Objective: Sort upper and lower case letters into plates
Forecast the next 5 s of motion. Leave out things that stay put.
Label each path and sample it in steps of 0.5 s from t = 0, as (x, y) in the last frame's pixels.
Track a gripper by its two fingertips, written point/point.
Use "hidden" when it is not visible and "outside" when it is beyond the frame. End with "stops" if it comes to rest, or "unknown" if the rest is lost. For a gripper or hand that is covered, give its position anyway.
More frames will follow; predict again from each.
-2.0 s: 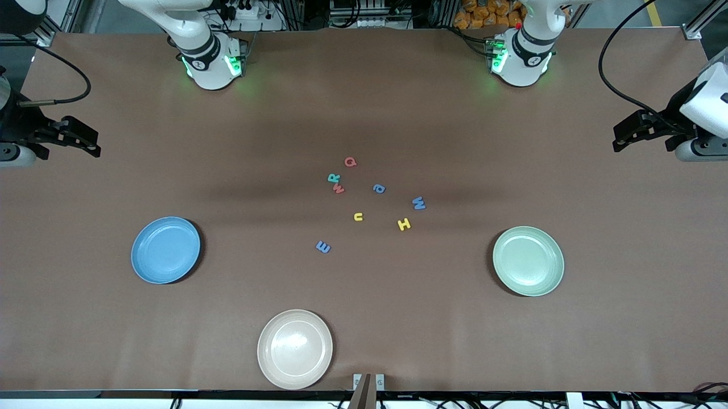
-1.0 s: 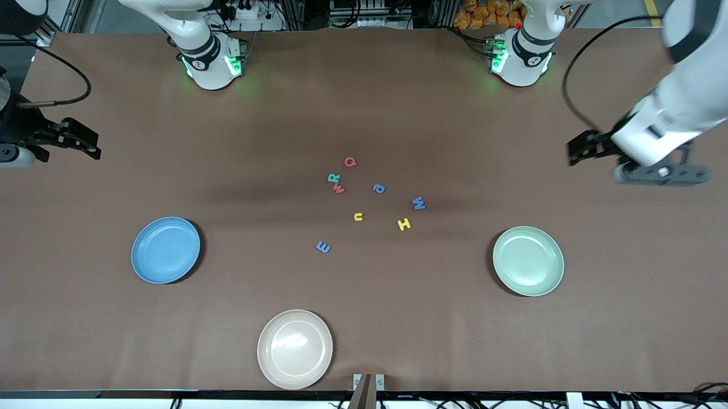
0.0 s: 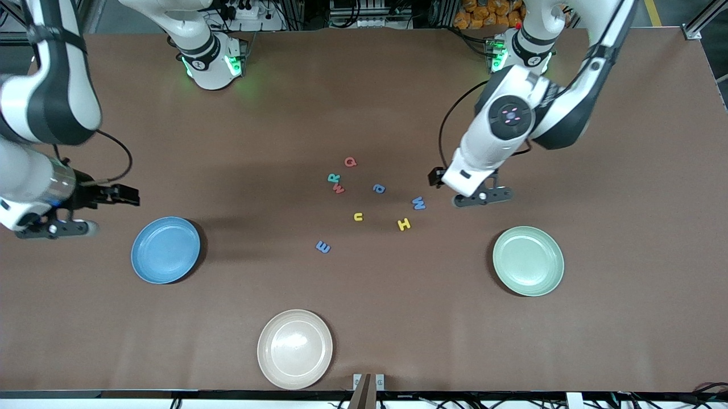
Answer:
robot's left gripper: (438, 186)/(472, 180) (422, 199)/(453, 193) (411, 205)/(439, 197) (409, 208)/(436, 201) (408, 208)/(432, 202) (409, 208)/(427, 204) (423, 213)/(433, 209) (480, 231)/(491, 227) (516, 243)/(528, 240) (528, 250)/(541, 248) (528, 253)/(540, 251)
robot's right gripper: (98, 204)/(137, 202) (148, 224)/(184, 215) (238, 238)/(268, 222) (280, 250)/(304, 229) (293, 258)/(315, 236) (310, 255)/(331, 234) (310, 256)/(331, 234) (318, 253)/(328, 243) (317, 256)/(324, 249) (290, 258)/(297, 252) (225, 255)/(234, 250)

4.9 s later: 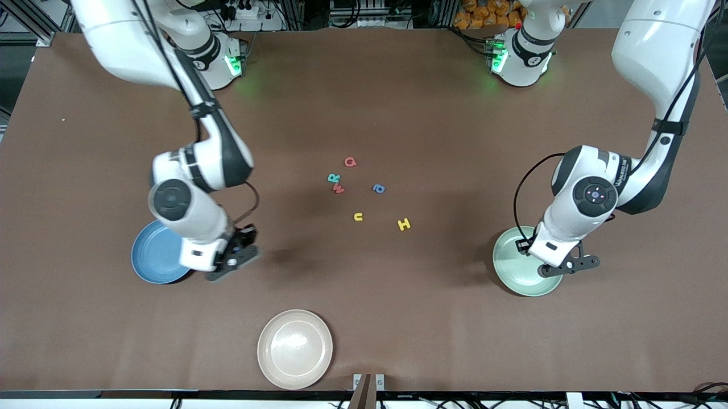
robot's left gripper: (528, 253)/(540, 251) (537, 256)/(557, 251) (516, 256)/(548, 248) (446, 248)/(478, 241) (404, 237)/(433, 231) (394, 230)/(422, 224) (394, 230)/(421, 223) (397, 230)/(410, 225) (428, 248)/(438, 243) (484, 255)/(495, 251) (514, 256)/(525, 253)
robot's right gripper: (237, 255)/(246, 250) (189, 259)/(198, 255) (185, 259)/(194, 255) (170, 254)/(180, 251) (158, 248)/(167, 245) (143, 249)/(170, 242) (170, 250)/(201, 238) (238, 233)/(268, 222) (286, 216)/(316, 209) (318, 214)/(348, 211) (338, 211)/(366, 211)

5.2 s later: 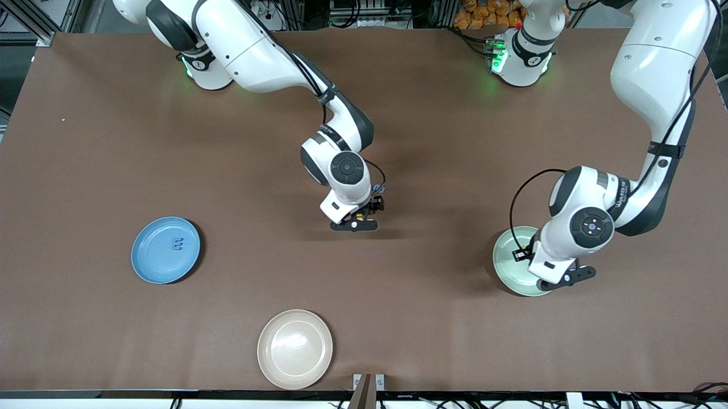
yellow lowercase u: (358, 216) (358, 216) hidden hidden hidden hidden hidden (168, 258) (162, 256) (165, 261) (166, 262)
robot's left gripper: (524, 256)/(535, 252) (533, 257)/(543, 253) (531, 263)/(553, 254) (518, 259)/(552, 249) (497, 246)/(532, 237) (453, 227)/(487, 218) (392, 196)/(423, 187) (359, 181)/(386, 168) (346, 169)/(370, 155) (343, 172)/(366, 158) (340, 170)/(363, 156)
robot's right gripper: (343, 211)/(372, 210) (345, 213)/(374, 212) (350, 215)/(370, 215) (356, 217)/(364, 216) (335, 231)/(344, 231) (254, 258)/(264, 257) (164, 270)/(173, 269) (167, 254)/(176, 252) (153, 252)/(167, 249) (149, 253)/(181, 246) (156, 253)/(188, 245)

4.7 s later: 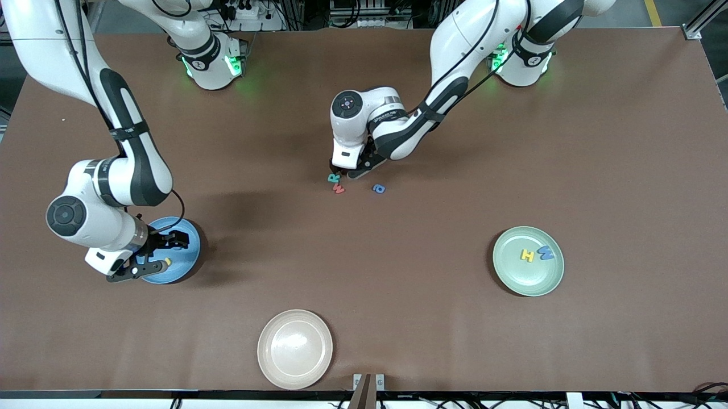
robot's left gripper: (342, 171)/(364, 157) (341, 169)/(360, 157) (346, 169)/(355, 164) (365, 192)/(375, 186) (420, 226)/(430, 220) (483, 251)/(494, 246) (511, 253)/(523, 249) (520, 254)/(531, 250) (535, 259)/(562, 249) (514, 259)/(545, 249) (461, 249)/(490, 235)
robot's right gripper: (153, 253)/(185, 246) (156, 253)/(188, 245) (159, 253)/(190, 245) (199, 251)/(229, 238) (280, 224)/(307, 206) (321, 203)/(344, 186) (323, 203)/(345, 186) (324, 200)/(345, 182) (328, 197)/(343, 184) (334, 193)/(340, 187) (314, 213)/(322, 209)

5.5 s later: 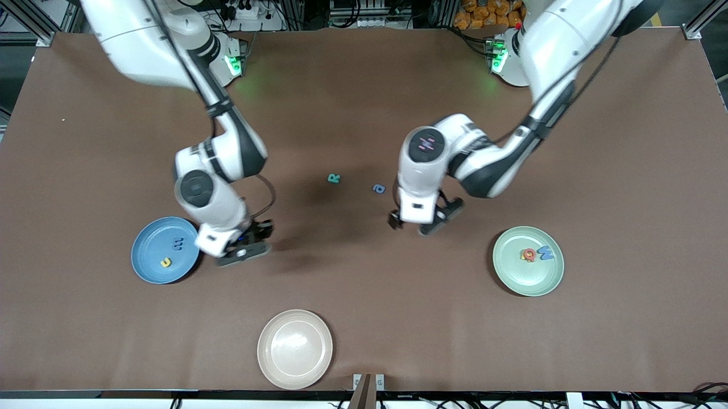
robot's left gripper: (401, 226)/(425, 207) (360, 205)/(377, 182) (341, 198)/(354, 174) (333, 195)/(343, 170) (332, 195)/(340, 169) (329, 192)/(337, 166) (330, 190)/(337, 169) (330, 184)/(333, 176) (340, 196)/(345, 189) (407, 210)/(415, 204) (498, 205)/(509, 201)
robot's right gripper: (254, 244)/(263, 241) (196, 255)/(206, 254) (160, 248)/(170, 248) (137, 244)/(153, 244) (134, 245)/(166, 243) (134, 244)/(166, 242) (135, 243)/(167, 242) (136, 243)/(168, 242) (162, 248)/(194, 243) (217, 247)/(248, 236) (308, 218)/(332, 199)

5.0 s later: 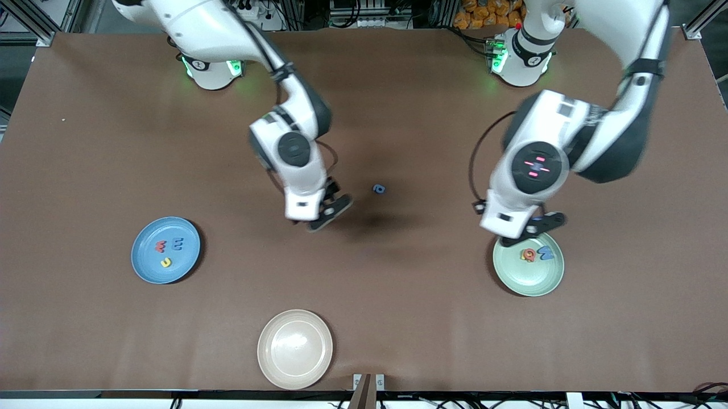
robot's left gripper: (497, 205)/(507, 201) (527, 228)/(537, 225) (532, 240)/(541, 237) (527, 246)/(545, 240) (529, 241)/(564, 231) (546, 230)/(584, 219) (555, 220)/(595, 208) (555, 215)/(597, 203) (562, 200)/(607, 190) (568, 191)/(614, 183) (576, 182)/(624, 176)
robot's right gripper: (307, 218)/(331, 199) (348, 215)/(365, 194) (360, 211)/(376, 189) (368, 202)/(383, 180) (372, 199)/(388, 177) (380, 193)/(388, 181) (384, 192)/(386, 190) (318, 234)/(321, 232) (211, 266)/(215, 265) (172, 256)/(176, 256) (156, 253)/(175, 254)

